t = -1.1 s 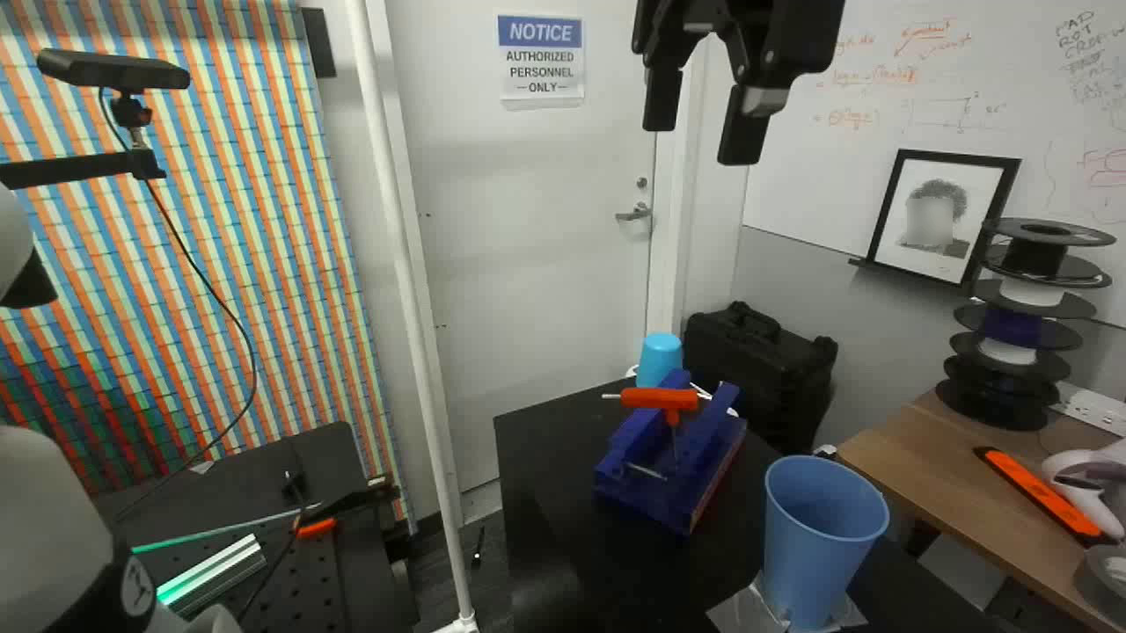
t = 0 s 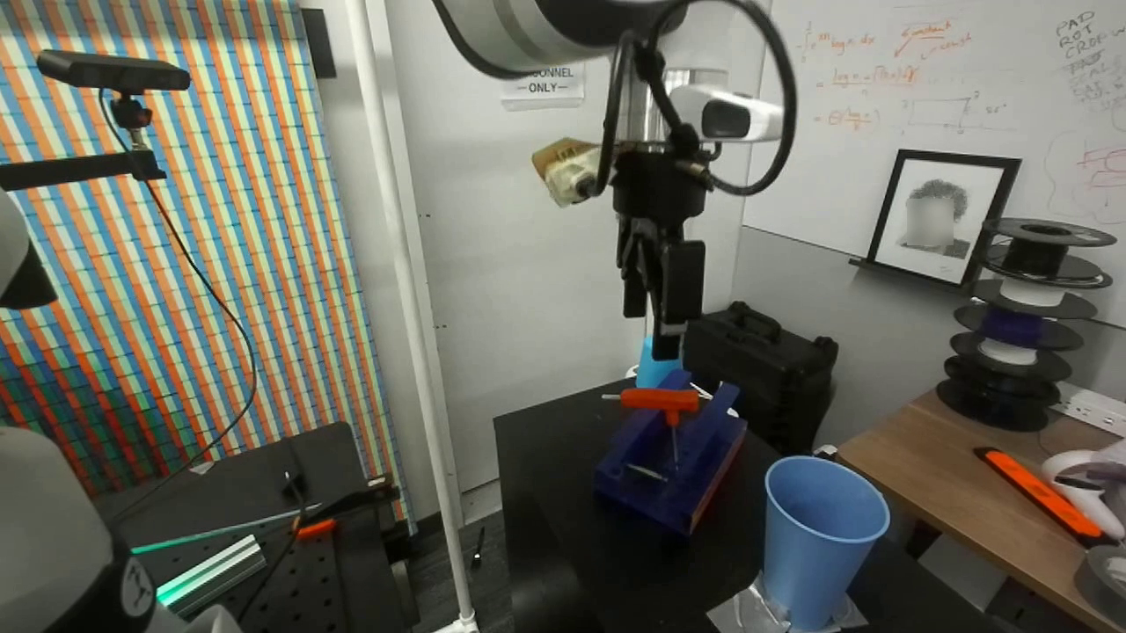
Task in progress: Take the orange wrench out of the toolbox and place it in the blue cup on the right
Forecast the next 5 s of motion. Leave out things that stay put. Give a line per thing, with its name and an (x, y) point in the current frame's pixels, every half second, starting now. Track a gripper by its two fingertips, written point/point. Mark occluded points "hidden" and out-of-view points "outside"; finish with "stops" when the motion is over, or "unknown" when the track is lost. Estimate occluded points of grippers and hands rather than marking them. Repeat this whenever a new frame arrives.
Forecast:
orange T-handle wrench: (665, 420) (665, 421) (664, 423) (663, 423) (663, 422) (663, 422) (663, 422) (657, 413) (673, 367) (732, 283) (782, 278)
gripper: (663, 357)/(635, 318) (673, 433)/(656, 390) (702, 453)/(691, 423) (710, 421)/(709, 420) (707, 431)/(695, 402) (698, 439)/(684, 390) (671, 443)/(666, 406) (670, 423)/(668, 413) (637, 395)/(634, 387) (678, 303)/(673, 296) (823, 270)/(811, 263)

